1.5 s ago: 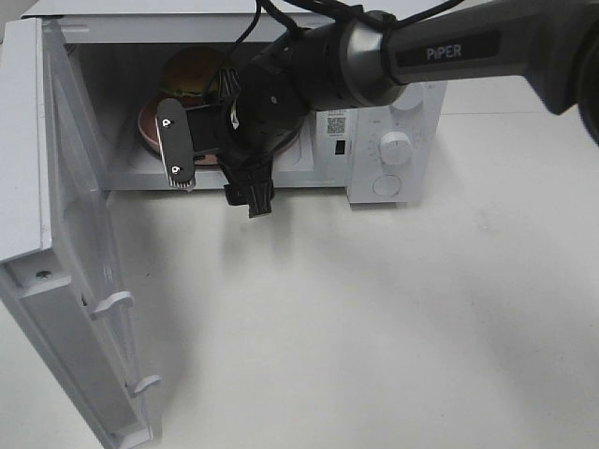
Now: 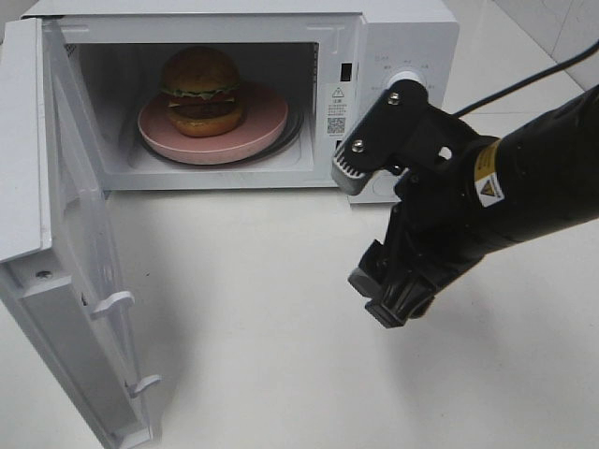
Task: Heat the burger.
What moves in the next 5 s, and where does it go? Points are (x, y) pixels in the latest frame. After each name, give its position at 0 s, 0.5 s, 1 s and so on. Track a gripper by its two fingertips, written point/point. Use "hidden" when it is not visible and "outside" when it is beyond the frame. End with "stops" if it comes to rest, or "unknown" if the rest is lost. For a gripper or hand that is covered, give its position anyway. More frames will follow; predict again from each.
right gripper: (355, 281)/(372, 253) (445, 307)/(457, 286) (535, 334)/(542, 320) outside outside outside outside outside outside outside outside

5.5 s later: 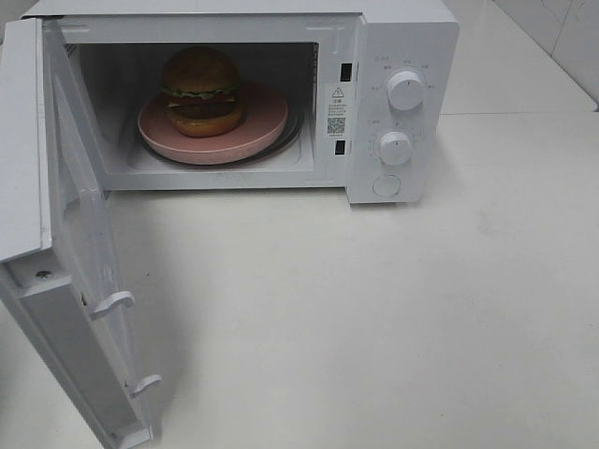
white microwave door: (67, 221) (67, 221) (67, 221) (131, 199) (191, 148) (199, 123) (200, 121) stops
left gripper: outside outside outside (77, 181)/(81, 190) (176, 139)/(181, 147) (246, 104)/(252, 109) (272, 98)/(278, 103) (298, 93)/(304, 97) (326, 127)/(333, 132) (356, 189)/(365, 195) (363, 271)/(373, 280)

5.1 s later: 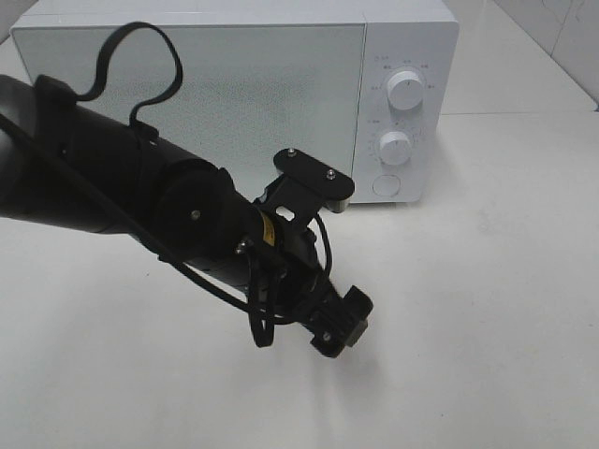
left gripper: (358, 294)/(368, 303) (291, 280)/(301, 291) (67, 124)/(82, 134) outside outside outside outside outside outside outside outside

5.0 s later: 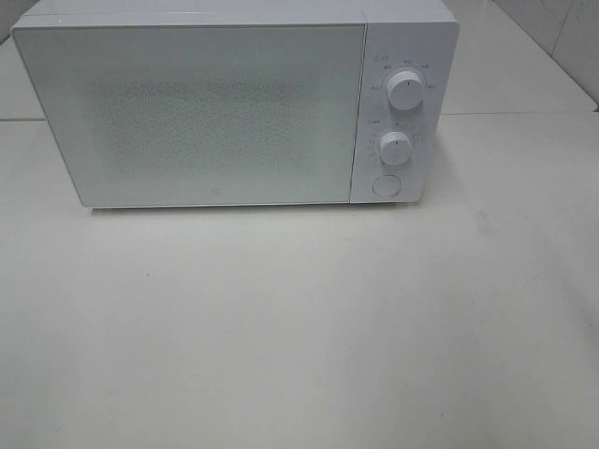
right gripper: outside outside (549, 90)/(597, 98) (476, 152)/(565, 158) (401, 158)/(482, 158) (369, 153)/(446, 153) (363, 148)/(439, 148) (357, 144)/(432, 144) (365, 144)/(421, 144) (378, 144)/(411, 146) (383, 138)/(407, 155)

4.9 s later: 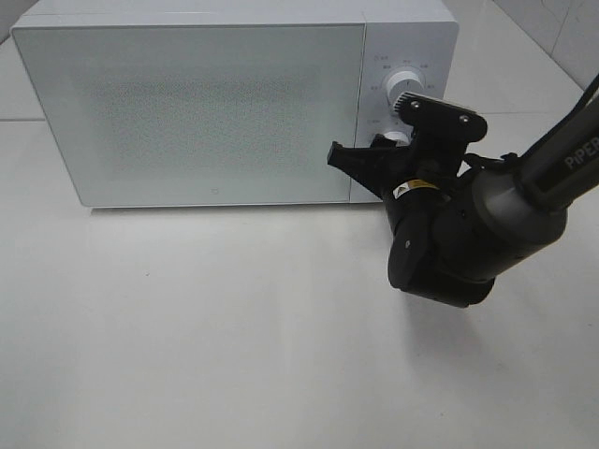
right gripper: (380, 139)/(410, 152) (393, 132)/(397, 164) (402, 133)/(387, 162) (402, 133)/(387, 162) (400, 128)/(385, 170) (395, 113)/(382, 204) (332, 190)/(397, 262) (335, 181)/(395, 195) (415, 204)/(457, 221) (494, 227)/(519, 247) (558, 245)/(569, 268)

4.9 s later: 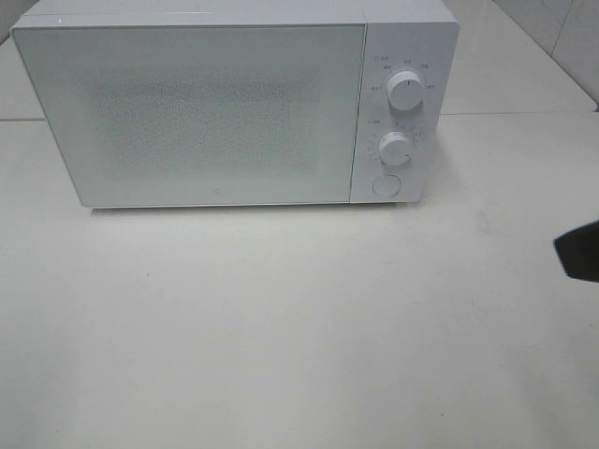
right gripper: (558, 245)/(569, 268) outside outside outside outside outside outside outside outside outside (464, 188)/(472, 186)

